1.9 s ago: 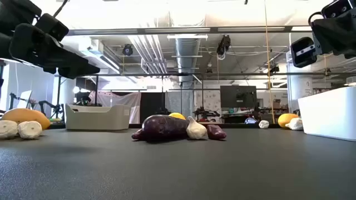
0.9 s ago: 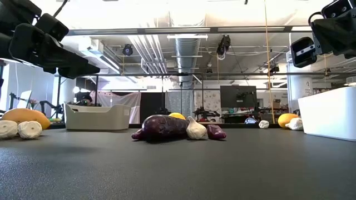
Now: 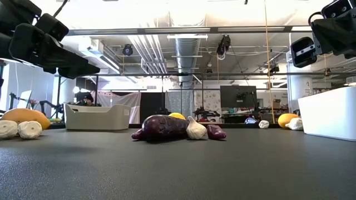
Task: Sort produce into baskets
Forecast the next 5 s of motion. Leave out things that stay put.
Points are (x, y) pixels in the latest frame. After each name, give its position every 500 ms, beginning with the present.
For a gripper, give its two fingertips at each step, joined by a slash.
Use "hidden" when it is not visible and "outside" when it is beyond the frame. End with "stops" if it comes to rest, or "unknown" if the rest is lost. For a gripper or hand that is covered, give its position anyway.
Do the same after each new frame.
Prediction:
left gripper: (100, 70)/(88, 61) (100, 70)/(88, 61) (100, 70)/(88, 61) (100, 70)/(88, 61) (100, 70)/(88, 61) (100, 70)/(88, 61) (103, 57)/(96, 40) (84, 62)/(83, 49) (59, 73)/(65, 68) (36, 91)/(43, 92) (33, 109)/(36, 113)

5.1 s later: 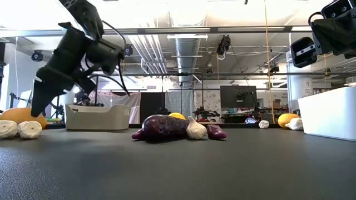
orange mango: (22, 119) (15, 120) (17, 120) (18, 120) (23, 119) (52, 112) (80, 106) (83, 111) hidden hidden hidden
left gripper: (33, 113)/(35, 117) (23, 113)/(21, 117) (21, 108)/(27, 114) (17, 115)/(24, 122) (19, 120)/(27, 126) (46, 114)/(56, 119) (74, 108)/(84, 112) (77, 111)/(89, 115) (93, 94)/(105, 97) (135, 97)/(152, 94) (156, 111)/(176, 106)

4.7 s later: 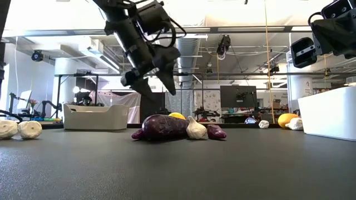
yellow mango: (176, 122) (175, 122) (177, 122) (174, 122) (171, 113) (172, 98) (144, 91) (97, 96) (89, 99) (90, 99) hidden
large dark eggplant: (166, 127) (171, 127) (174, 127) (177, 127) stops
white garlic bulb: (196, 129) (202, 130) (205, 130) stops
purple sweet potato: (216, 132) (221, 133) stops
left gripper: (154, 101)/(174, 95) (157, 117)/(178, 113) (160, 117)/(181, 112) (168, 121)/(185, 118) (170, 119)/(182, 118) (166, 106)/(176, 106) (135, 98)/(144, 99) (87, 99)/(96, 102) (79, 102)/(89, 105) (78, 96)/(89, 101) (89, 74)/(100, 78)

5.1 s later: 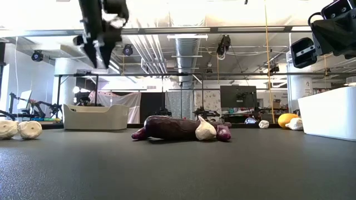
left gripper: (96, 68)/(107, 69) (115, 43)/(119, 43) (136, 23)/(134, 17) (172, 18)/(167, 0) (193, 3)/(186, 0) (184, 10)/(178, 0) (184, 17)/(178, 0) (184, 20)/(178, 0) stops

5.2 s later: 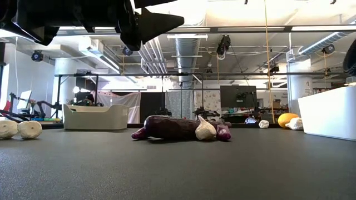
orange mango: hidden hidden (287, 71) (219, 94) (192, 108) (195, 118) stops
left gripper: (184, 21)/(178, 0) (181, 27)/(178, 7) (178, 33)/(179, 13) (172, 43)/(171, 27) (171, 46)/(170, 32) (172, 42)/(171, 28) (171, 36)/(174, 20) (174, 32)/(178, 14) (175, 31)/(180, 13) (177, 30)/(181, 13) (177, 30)/(182, 12)
right gripper: outside outside (326, 92)/(295, 86) (238, 110)/(227, 106) (205, 122)/(200, 119) (208, 124)/(205, 121) (255, 80)/(249, 73) outside outside outside outside

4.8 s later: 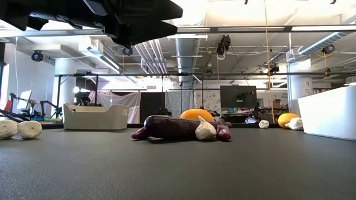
yellow lemon: hidden hidden (337, 32) (275, 70) (237, 109) (235, 123) (229, 123) stops
orange mango: (289, 121) (289, 121) (289, 121) (289, 121) (289, 121) (289, 121) (289, 121) (287, 120) (279, 121) (277, 121) (272, 121)
left gripper: (177, 30)/(182, 12) (177, 30)/(182, 13) (176, 33)/(181, 18) (167, 31)/(170, 16) (157, 34)/(162, 21) (153, 41)/(160, 30) (153, 45)/(160, 35) (154, 48)/(161, 39) stops
right gripper: outside outside (355, 19)/(331, 28) (280, 65)/(276, 66) (233, 107)/(243, 102) (246, 106)/(256, 98) (271, 103)/(283, 94) (283, 121)/(294, 111) (284, 129)/(294, 119) (280, 128)/(289, 119) (271, 129)/(281, 121)

